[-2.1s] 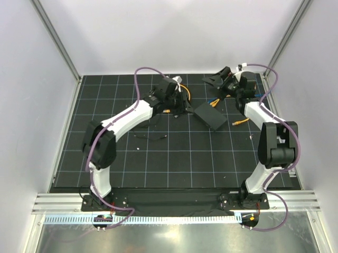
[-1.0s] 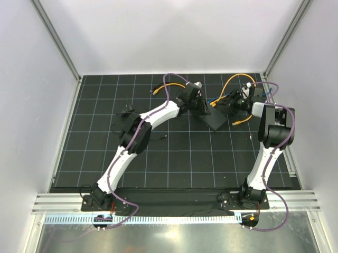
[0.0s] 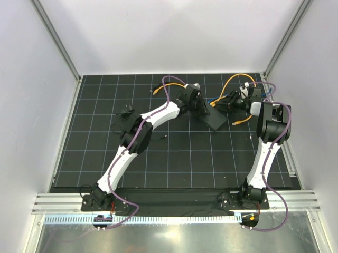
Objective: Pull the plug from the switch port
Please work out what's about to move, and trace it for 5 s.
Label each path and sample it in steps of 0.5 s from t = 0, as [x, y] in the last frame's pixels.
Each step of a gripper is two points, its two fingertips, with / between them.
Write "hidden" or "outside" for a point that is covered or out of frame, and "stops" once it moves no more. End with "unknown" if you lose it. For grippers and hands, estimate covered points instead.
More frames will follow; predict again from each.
robot's right gripper: [216, 104]/[218, 108] [214, 104]/[216, 108] [212, 106]/[214, 108] [212, 107]/[214, 108] [212, 106]/[212, 107] [213, 106]/[213, 106] [218, 105]/[218, 105] [217, 103]/[218, 106] [212, 103]/[213, 106] stops

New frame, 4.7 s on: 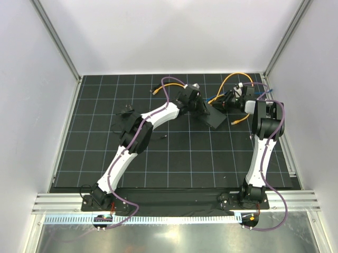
orange ethernet cable: [233, 87] [232, 87] [232, 86] [235, 82] [240, 74] [246, 62] [212, 60] [180, 79] [179, 81] [178, 85] [177, 87]
robot's left gripper: [207, 115]/[209, 114] [207, 115]/[209, 114] [206, 114]/[208, 113] [206, 114]/[208, 114] [205, 115]/[209, 113] [202, 115]/[207, 113] [170, 110]/[177, 108] [141, 113]/[150, 110] [134, 118]/[144, 114] stops
robot's right gripper: [210, 104]/[212, 106] [210, 104]/[211, 106] [211, 103]/[211, 104] [214, 101]/[214, 102] [219, 92]/[220, 93] [227, 84]/[228, 85] [197, 87]/[198, 88] [169, 96]/[170, 96] [166, 92]/[168, 93] [158, 95]/[159, 96] [152, 91]/[155, 96]

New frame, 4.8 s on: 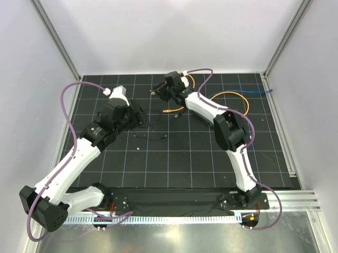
robot's left gripper: [136, 119]/[146, 115] [137, 119]/[148, 115] [150, 124]/[159, 121] [178, 113]/[185, 112] [197, 108]/[202, 107] [203, 110]/[208, 109] [204, 110]/[208, 109] [205, 109]/[209, 108] [205, 110]/[209, 109] [205, 109]/[209, 108] [205, 112]/[208, 111]
robot's right gripper: [155, 92]/[156, 94] [152, 93]/[156, 97] [171, 88]/[182, 93] [201, 87]/[213, 95] [212, 93]/[217, 99] [211, 97]/[214, 102] [211, 103]/[215, 107] [212, 104]/[214, 107] [212, 104]/[214, 107] [210, 104]/[212, 107] [212, 98]/[213, 101]

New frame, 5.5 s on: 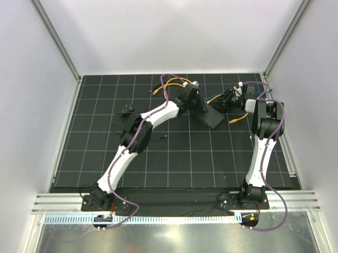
orange ethernet cable: [230, 107] [230, 107] [230, 107] [230, 106] [230, 105] [231, 104] [235, 106] [239, 100] [228, 86] [201, 83] [177, 88]
robot's left gripper: [205, 112]/[207, 111] [205, 112]/[207, 111] [205, 112]/[207, 111] [205, 112]/[207, 112] [204, 112]/[207, 111] [204, 112]/[207, 111] [204, 112]/[207, 111] [202, 114]/[204, 114] [188, 113]/[192, 112] [161, 110]/[168, 109] [143, 117]/[152, 115]
robot's right gripper: [211, 102]/[212, 106] [208, 102]/[209, 105] [207, 103]/[208, 105] [207, 103]/[208, 105] [207, 102]/[208, 103] [209, 101]/[210, 102] [214, 101]/[214, 102] [219, 93]/[219, 94] [213, 84]/[213, 85] [176, 84]/[177, 85] [156, 91]/[157, 92]

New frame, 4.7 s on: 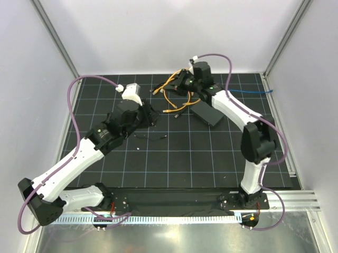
orange ethernet cable: [184, 86] [173, 88] [170, 90] [171, 96] stops
robot's left gripper: [149, 114]/[157, 113] [141, 116]/[151, 114] [136, 115]/[147, 113] [140, 118]/[150, 116] [162, 111]/[168, 110] [190, 107]/[196, 106] [199, 106]/[204, 105] [203, 108]/[207, 107] stops
robot's right gripper: [164, 88]/[165, 89] [153, 88]/[153, 89] [153, 86]/[154, 88] [157, 87]/[158, 89] [183, 77]/[185, 79] [207, 90]/[209, 92] [207, 95]/[209, 97] [206, 97]/[208, 100] [207, 98]/[209, 101] [205, 100]/[208, 103] [204, 99]/[206, 102]

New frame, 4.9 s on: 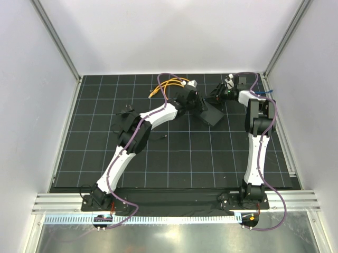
blue ethernet cable: [238, 92] [238, 92] [238, 91] [238, 90] [239, 92] [239, 95] [239, 93] [240, 93] [241, 91] [240, 77] [215, 73]
robot's left gripper: [203, 110]/[207, 109] [203, 110]/[207, 109] [203, 110]/[207, 109] [203, 110]/[207, 109] [204, 110]/[207, 109] [205, 111]/[209, 110] [205, 113]/[207, 112] [207, 111]/[209, 110] [207, 111]/[210, 110] [194, 109]/[200, 108] [166, 113]/[174, 111]
robot's right gripper: [204, 99]/[206, 102] [204, 100]/[205, 101] [203, 99]/[204, 100] [206, 96]/[206, 97] [206, 97]/[207, 98] [206, 103]/[206, 104] [206, 101]/[207, 102] [208, 99]/[209, 100] [211, 96]/[212, 97] [220, 76]/[221, 76] [179, 81]/[181, 82]

